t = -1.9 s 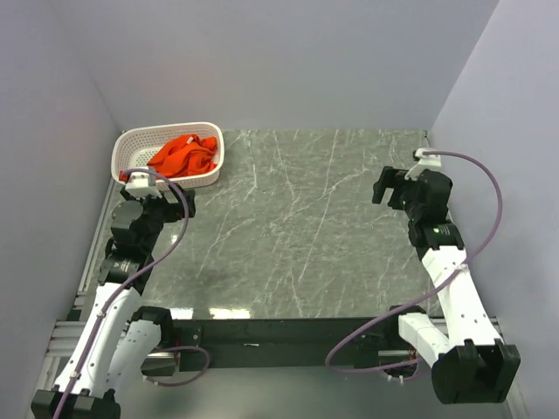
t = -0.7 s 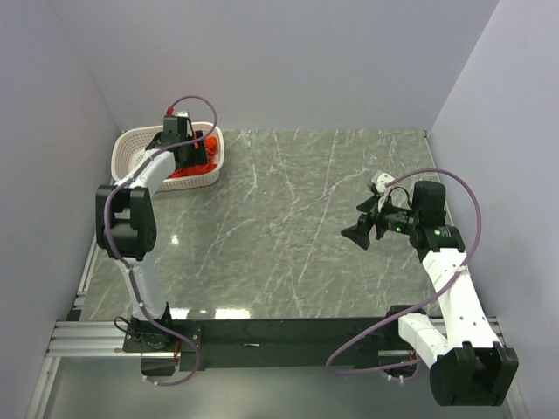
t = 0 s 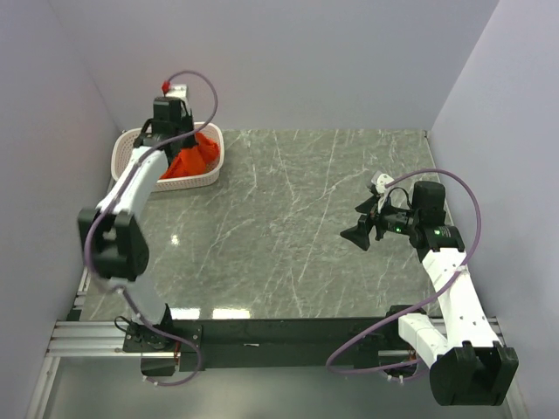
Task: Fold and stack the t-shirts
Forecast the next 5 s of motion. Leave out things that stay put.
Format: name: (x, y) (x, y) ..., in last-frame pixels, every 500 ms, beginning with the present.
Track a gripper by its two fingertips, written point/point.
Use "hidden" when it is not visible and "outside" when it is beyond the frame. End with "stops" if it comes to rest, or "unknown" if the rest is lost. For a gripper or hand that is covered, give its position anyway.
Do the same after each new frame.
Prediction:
orange t-shirt: (190, 155) (250, 124) (262, 137) (285, 169) (285, 219) (282, 250) stops
robot's left gripper: (192, 137)/(192, 137) (190, 59)/(190, 59) (259, 97)/(259, 97) (268, 114)/(268, 114) (251, 147)/(277, 154) (221, 206)/(247, 204) (231, 225)/(253, 214) (252, 231)/(268, 226) (262, 248)/(275, 244) (257, 248)/(271, 245) (274, 223)/(274, 223)
robot's right gripper: (341, 232)/(355, 209) (343, 230)/(357, 209) (347, 228)/(363, 208) (347, 228)/(364, 207) (349, 227)/(366, 207) (346, 234)/(360, 215) (343, 236)/(356, 217) (342, 241)/(354, 225) stops

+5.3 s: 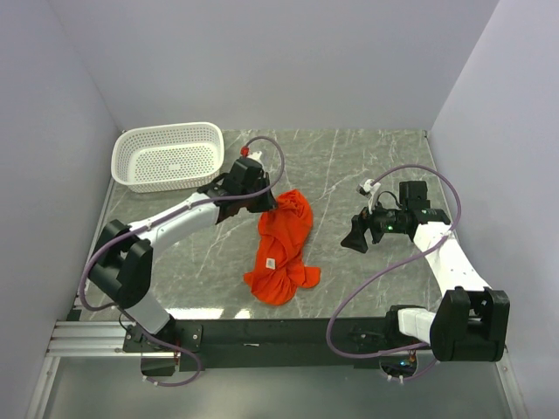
orange t-shirt: (283, 250) (277, 238) (271, 225) (271, 225) (271, 225) (268, 227) (275, 229) (292, 236) (290, 254) (291, 268) (291, 269)
robot's left gripper: (276, 205)/(276, 205) (264, 168)/(264, 168) (243, 152)/(255, 150) (233, 254)/(245, 248) (249, 260)/(260, 254) (257, 253)/(257, 253) (226, 233)/(226, 233) (234, 239)/(234, 239) (216, 266)/(216, 266) (212, 267)/(228, 256) (234, 217)/(250, 212)
robot's right gripper: (341, 242)/(354, 226) (342, 243)/(354, 226) (336, 246)/(348, 228) (306, 251)/(315, 238) (298, 264)/(306, 252) (293, 262)/(297, 256) (338, 221)/(338, 221) (372, 241)/(372, 241) (397, 271)/(397, 271) (373, 260)/(380, 243) (342, 235)/(350, 228)

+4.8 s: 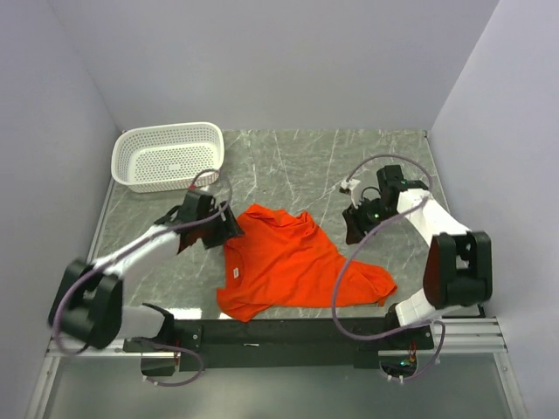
orange t-shirt: (291, 269) (291, 269) (291, 269) (290, 259) (284, 254) (284, 253) (284, 253) (284, 253) (284, 253) (284, 253) (293, 245)
robot's left gripper: (226, 241)/(243, 233) (236, 206)/(252, 203) (211, 207)/(228, 203) (206, 217)/(223, 211) (208, 222)/(224, 216) (215, 230)/(230, 223) (214, 234)/(229, 227) (214, 234)/(229, 227) (221, 235)/(235, 228) (218, 237)/(232, 230) (218, 239)/(231, 232)
robot's right gripper: (347, 242)/(354, 233) (331, 234)/(338, 228) (316, 242)/(318, 241) (302, 213)/(302, 213) (312, 271)/(313, 259) (284, 239)/(287, 229) (270, 238)/(272, 230) (313, 202)/(313, 202) (328, 207)/(333, 198) (280, 234)/(283, 222) (287, 221)/(287, 221)

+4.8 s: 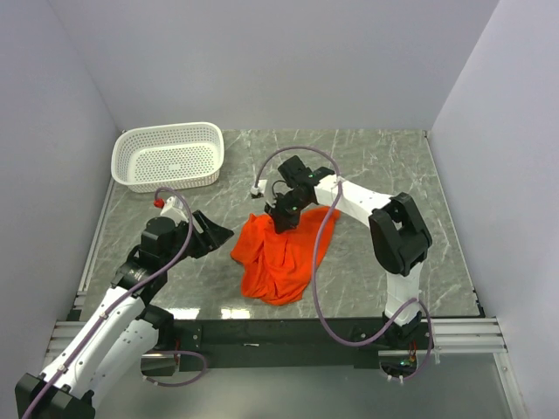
orange t-shirt: (284, 253) (310, 230) (317, 223) (317, 223) (317, 223) (317, 223) (325, 198) (365, 147) (315, 176) (325, 183) (369, 103)
robot's left gripper: (218, 238)/(232, 232) (219, 239)/(232, 232) (230, 241)/(244, 233) (250, 237)/(262, 232) (254, 232)/(258, 231) (255, 231)/(255, 231) (269, 197)/(269, 197) (317, 84)/(317, 84) (233, 107)/(233, 107) (284, 93)/(284, 93) (263, 47)/(263, 47)
robot's right gripper: (277, 231)/(277, 231) (388, 164)/(388, 164) (368, 193)/(381, 186) (330, 231)/(335, 221) (306, 293)/(302, 274) (292, 282)/(292, 274) (313, 211)/(313, 211) (422, 82)/(422, 82) (367, 166)/(367, 166) (397, 105)/(397, 105) (458, 69)/(458, 69)

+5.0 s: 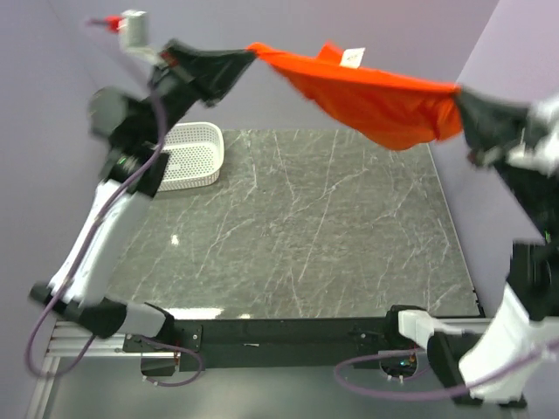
orange t-shirt: (371, 97) (309, 241) (303, 228) (297, 215) (298, 200) (329, 179) (359, 158) (338, 198) (310, 235) (304, 240) (303, 241)
robot's left gripper: (255, 50)/(255, 50) (252, 218)/(252, 218) (253, 174)/(253, 174) (314, 94)/(314, 94) (257, 178)/(257, 178) (241, 239)/(241, 239) (328, 110)/(328, 110) (273, 148)/(273, 148) (251, 251)/(251, 251) (228, 255)/(240, 249) (221, 249)/(234, 238)
robot's right gripper: (451, 83)/(451, 83) (318, 263)/(318, 263) (325, 202)/(325, 202) (408, 84)/(408, 84) (316, 252)/(316, 252) (305, 287)/(305, 287) (387, 105)/(387, 105) (330, 207)/(330, 207) (307, 288)/(306, 284) (333, 226)/(339, 211) (353, 244)/(359, 233)

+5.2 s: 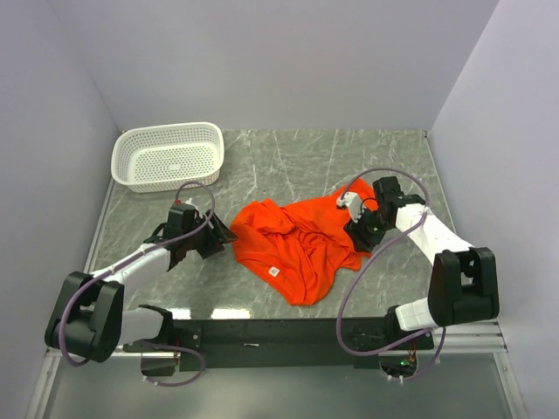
orange t-shirt: (303, 241) (303, 241) (305, 238) (309, 234) (310, 232) (310, 231) (310, 232) (309, 233) (312, 225) (315, 213) (319, 202)
robot's left gripper: (224, 247)/(237, 237) (225, 245)/(238, 236) (225, 243)/(238, 235) (229, 230)/(240, 225) (250, 206)/(263, 206) (281, 207)/(294, 207) (268, 188)/(279, 185) (272, 198)/(281, 198) (277, 197)/(277, 197) (272, 177)/(272, 177) (245, 130)/(245, 130)
robot's right gripper: (356, 250)/(363, 239) (358, 251)/(359, 250) (369, 173)/(369, 173) (369, 156)/(369, 156) (366, 147)/(366, 147) (365, 148)/(365, 148) (363, 152)/(363, 152) (363, 155)/(363, 155) (362, 155)/(362, 155) (368, 153)/(368, 153) (413, 96)/(413, 96)

